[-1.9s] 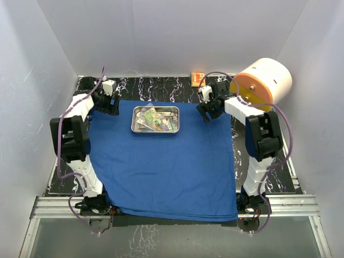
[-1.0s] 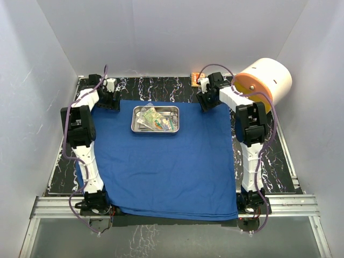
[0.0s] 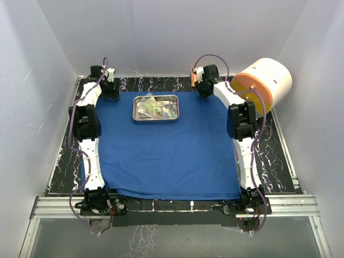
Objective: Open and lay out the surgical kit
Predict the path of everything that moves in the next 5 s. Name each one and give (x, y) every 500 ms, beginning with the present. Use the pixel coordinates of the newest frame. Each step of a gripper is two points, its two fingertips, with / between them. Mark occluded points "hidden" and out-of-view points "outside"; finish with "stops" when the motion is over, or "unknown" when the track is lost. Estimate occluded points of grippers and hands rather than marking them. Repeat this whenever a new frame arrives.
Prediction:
robot's left gripper: (106, 98)/(118, 100) (106, 96)/(119, 97) (107, 96)/(120, 98) (105, 91)/(119, 94) (119, 125)/(127, 140) (102, 128)/(116, 137) (81, 109)/(98, 108) (79, 109)/(95, 107) (79, 109)/(96, 108) (83, 122)/(99, 123) (83, 122)/(99, 123)
robot's right gripper: (202, 98)/(206, 96) (205, 93)/(208, 91) (204, 93)/(209, 90) (201, 93)/(211, 88) (192, 118)/(201, 110) (167, 148)/(171, 135) (134, 183)/(134, 164) (125, 195)/(125, 174) (124, 191)/(125, 176) (123, 178)/(126, 165) (114, 184)/(115, 174)

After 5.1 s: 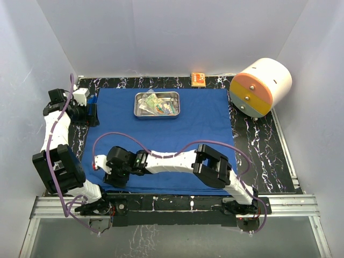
robot's left gripper: (83, 122)/(99, 124) (91, 123)/(106, 126) (112, 138)/(121, 151) (113, 151)/(118, 165) (108, 157)/(113, 173) (111, 143)/(118, 159) (120, 111)/(132, 119) (137, 97)/(145, 99) (142, 97)/(149, 99) (146, 99)/(149, 100) (149, 100)/(149, 100)
robot's right gripper: (115, 186)/(116, 175) (139, 158)/(142, 144) (179, 134)/(187, 122) (187, 141)/(195, 129) (193, 150)/(201, 136) (195, 147)/(204, 134) (193, 135)/(204, 123) (196, 130)/(208, 119) stops

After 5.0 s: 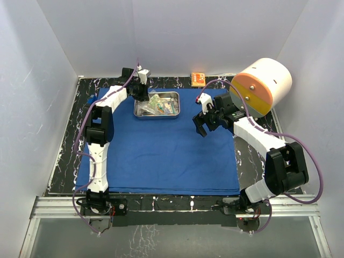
clear bag with pale green contents: (152, 102) (152, 102) (152, 102) (152, 102) (152, 103) (153, 102) (152, 99) (140, 94) (120, 135) (104, 157) (108, 157)
robot's left gripper: (149, 100)/(149, 100) (145, 90)/(146, 91) (144, 89)/(150, 92) (145, 94)/(153, 97) (149, 98)/(153, 100) (151, 96)/(154, 97) (153, 96)/(153, 96) (142, 83)/(142, 83) (120, 125)/(120, 125) (105, 154)/(106, 154) (110, 150)/(110, 150)

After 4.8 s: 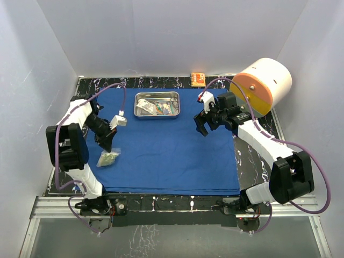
clear bag with pale green contents: (108, 157) (108, 155) (108, 165) (110, 161) (109, 157) stops
robot's left gripper: (110, 152)/(110, 152) (108, 153)/(108, 154) (109, 162)/(109, 163) (111, 154)/(111, 155) (110, 148)/(111, 148) (110, 144)/(111, 147) (117, 116)/(124, 123) (146, 103)/(152, 105) (154, 105)/(159, 105) (155, 104)/(160, 104) (155, 107)/(158, 107)

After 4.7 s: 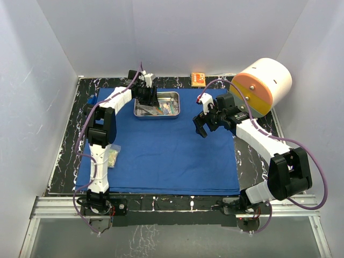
clear bag of multicoloured packets: (164, 108) (164, 108) (165, 108) (163, 101) (161, 103) (160, 114) (162, 119) (165, 120) (169, 114) (170, 113) (163, 114)
robot's left gripper: (154, 106)/(159, 106) (156, 107)/(158, 108) (158, 107)/(159, 107) (158, 92)/(158, 92) (152, 95)/(152, 95) (154, 108)/(154, 109) (157, 112)/(157, 112) (157, 105)/(160, 112) (157, 106)/(163, 112) (165, 108)/(167, 111) (166, 110)/(166, 110)
robot's right gripper: (196, 131)/(209, 119) (196, 131)/(209, 119) (196, 131)/(209, 119) (197, 129)/(210, 116) (185, 115)/(195, 100) (166, 123)/(172, 108) (165, 123)/(166, 119) (166, 123)/(167, 122) (171, 115)/(172, 113) (168, 115)/(170, 114) (167, 118)/(171, 114)

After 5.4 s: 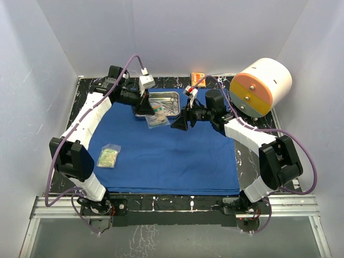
clear bag of multicoloured packets: (156, 116) (122, 140) (109, 153) stops
robot's left gripper: (154, 112)/(155, 113) (121, 142)/(121, 143) (106, 151)/(106, 151) (107, 152)/(107, 152) (107, 149)/(108, 152) (106, 142)/(108, 148) (106, 125)/(111, 132) (127, 101)/(137, 109) (142, 98)/(149, 103) stops
robot's right gripper: (171, 125)/(175, 119) (178, 128)/(182, 120) (178, 129)/(183, 121) (178, 129)/(183, 121) (178, 129)/(183, 121) (178, 131)/(183, 123) (178, 130)/(183, 123) (180, 130)/(185, 122) (182, 128)/(187, 120) stops

